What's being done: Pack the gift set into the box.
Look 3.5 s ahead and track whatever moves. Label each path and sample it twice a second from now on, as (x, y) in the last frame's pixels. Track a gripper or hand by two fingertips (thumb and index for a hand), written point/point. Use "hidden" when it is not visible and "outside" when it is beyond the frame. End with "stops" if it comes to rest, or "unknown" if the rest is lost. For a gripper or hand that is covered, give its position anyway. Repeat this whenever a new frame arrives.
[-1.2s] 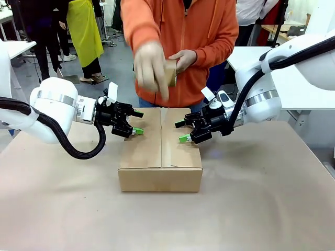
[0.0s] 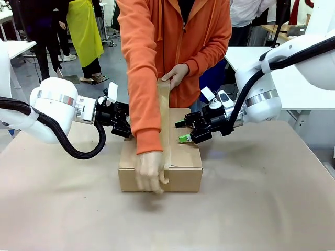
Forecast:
brown packing tape strip: (164, 129) (163, 138) (162, 143) stops
hand on the left: (168, 181)/(161, 192) (183, 161)/(169, 178) (179, 133)/(170, 162) (175, 107)/(168, 130) (163, 99)/(158, 114) (148, 107)/(145, 117) outside outside
hand on the right: (162, 79)/(168, 90) (161, 87)/(168, 96) (160, 97)/(166, 105) (166, 98)/(173, 106) (176, 102)/(184, 109) (185, 108)/(192, 114) (188, 112)/(193, 118) (191, 116)/(197, 121)
robot's left gripper: (143, 133)/(143, 116) (143, 133)/(143, 116) (143, 133)/(143, 116) (143, 133)/(143, 116) (143, 133)/(143, 116) (143, 133)/(143, 116) (142, 132)/(142, 115) (55, 88)/(54, 68)
robot's right gripper: (176, 127)/(180, 139) (176, 127)/(180, 139) (176, 127)/(180, 139) (176, 127)/(180, 139) (176, 127)/(180, 139) (176, 127)/(180, 139) (177, 125)/(181, 137) (261, 88)/(265, 97)

